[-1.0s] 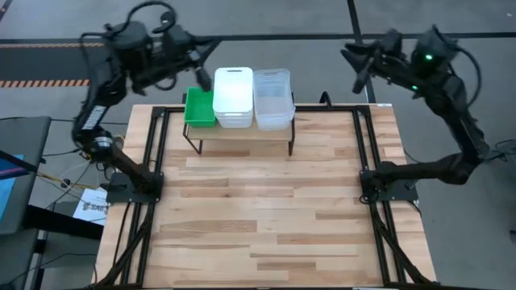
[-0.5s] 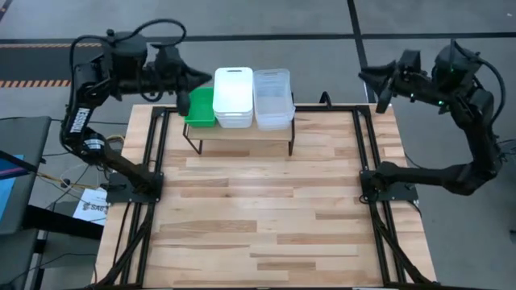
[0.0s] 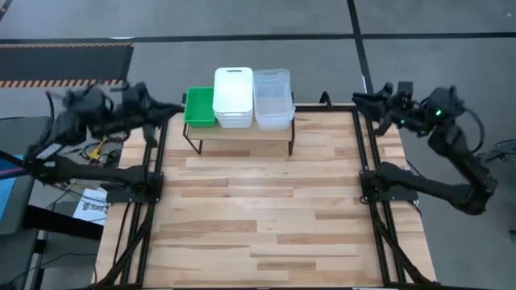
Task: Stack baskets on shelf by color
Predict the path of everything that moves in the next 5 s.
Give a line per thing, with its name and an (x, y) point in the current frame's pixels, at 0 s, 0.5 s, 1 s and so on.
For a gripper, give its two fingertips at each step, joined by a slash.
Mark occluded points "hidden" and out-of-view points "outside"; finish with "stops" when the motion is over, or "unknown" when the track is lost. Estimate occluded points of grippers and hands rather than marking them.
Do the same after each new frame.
robot's left gripper: (186, 104)/(186, 104) (185, 137)/(185, 137) (191, 148)/(191, 148) (198, 160)/(198, 160) (197, 165)/(197, 165) (198, 170)/(198, 170) stops
robot's right gripper: (351, 95)/(352, 91) (342, 128)/(342, 125) (336, 151)/(334, 147) (334, 161)/(332, 155) (330, 159)/(329, 154) (331, 156)/(331, 151) (328, 151)/(329, 146) (323, 156)/(324, 151) (327, 165)/(326, 159) (322, 170)/(322, 164) (322, 171)/(322, 165)

